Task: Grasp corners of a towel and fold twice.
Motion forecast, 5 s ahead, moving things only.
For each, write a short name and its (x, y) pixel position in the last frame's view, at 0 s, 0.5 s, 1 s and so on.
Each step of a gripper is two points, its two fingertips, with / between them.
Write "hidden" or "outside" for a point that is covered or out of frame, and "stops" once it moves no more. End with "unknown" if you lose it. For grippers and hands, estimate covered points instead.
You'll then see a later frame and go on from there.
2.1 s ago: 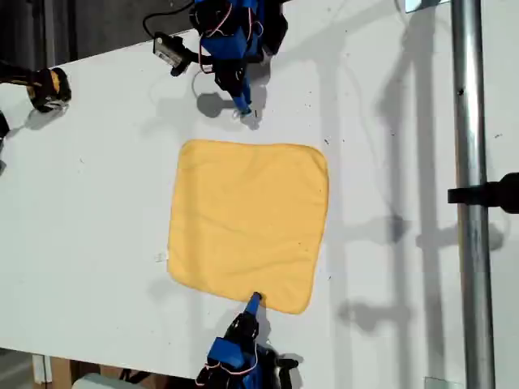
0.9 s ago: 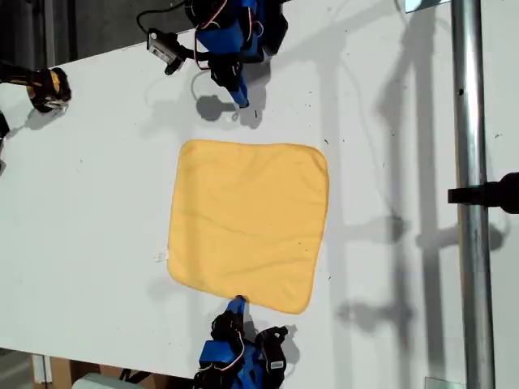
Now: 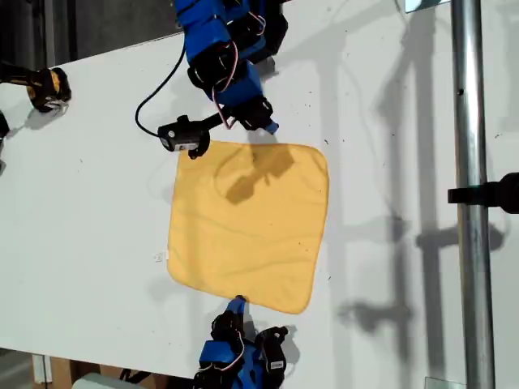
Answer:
robot's left gripper: (240, 295)/(240, 295) (240, 295)/(240, 295) (240, 295)/(240, 295) (240, 295)/(240, 295) (240, 295)/(240, 295) (240, 295)/(240, 295) (241, 295)/(241, 295) (240, 292)/(240, 292) (243, 290)/(243, 290) (270, 290)/(270, 290) (271, 296)/(246, 309)
robot's right gripper: (268, 125)/(268, 125) (281, 146)/(281, 147) (282, 149)/(301, 163) (289, 149)/(311, 169) (297, 149)/(318, 168) (297, 153)/(313, 170) (301, 152)/(306, 157) (301, 153)/(302, 153) stops

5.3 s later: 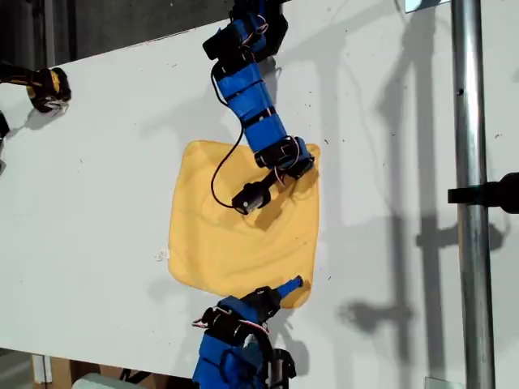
yellow towel: (246, 221) (245, 221) (244, 220) (241, 219) (243, 215) (253, 211) (238, 211) (223, 210) (195, 206) (189, 199) (196, 202)
robot's left gripper: (273, 299)/(246, 311) (283, 302)/(262, 315) (290, 305)/(275, 315) (291, 302)/(291, 302) (292, 293)/(292, 294) (303, 295)/(303, 296) (261, 284)/(261, 284) (204, 277)/(204, 278) (161, 270)/(160, 270) (154, 269)/(154, 269) (195, 269)/(195, 269)
robot's right gripper: (297, 155)/(297, 155) (294, 154)/(294, 154) (293, 154)/(294, 154) (293, 153)/(293, 154) (292, 151)/(292, 151) (313, 155)/(314, 155) (250, 146)/(251, 146) (205, 141)/(205, 142) (163, 131)/(163, 131) (145, 125)/(145, 126) (191, 136)/(191, 136)

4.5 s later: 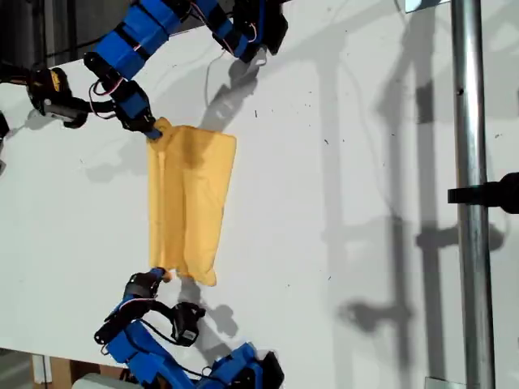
yellow towel: (188, 199) (197, 203) (203, 205) (206, 206) (216, 207) (219, 205) (219, 204) (219, 204) (219, 204) (219, 204) (224, 191)
robot's left gripper: (158, 269)/(157, 269) (196, 269)/(196, 269) (206, 272)/(204, 275) (194, 280)/(186, 309) (199, 294)/(195, 314) (197, 298)/(195, 317) (211, 297)/(209, 304) (231, 288)/(229, 292) (233, 287)/(231, 291) (235, 287)/(234, 290) (237, 289)/(235, 292)
robot's right gripper: (148, 126)/(148, 127) (194, 135)/(194, 136) (221, 132)/(221, 133) (205, 114)/(213, 143) (200, 87)/(203, 118) (193, 85)/(191, 119) (200, 76)/(189, 101) (228, 89)/(216, 109) (226, 102)/(217, 129) (222, 119)/(215, 147) (212, 146)/(210, 164)

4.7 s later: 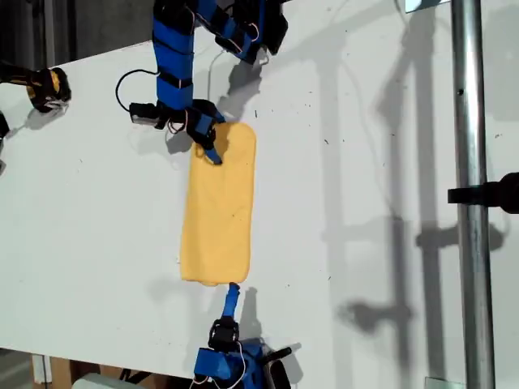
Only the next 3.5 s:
yellow towel: (219, 204) (227, 184) (235, 164) (234, 168) (229, 183) (228, 186) (223, 191) (219, 196)
robot's right gripper: (221, 127)/(216, 155) (207, 144)/(206, 151) (218, 107)/(218, 108) (218, 132)/(218, 132) (194, 174)/(194, 175) (192, 190)/(192, 191) (174, 202)/(170, 219) (164, 165)/(163, 168)

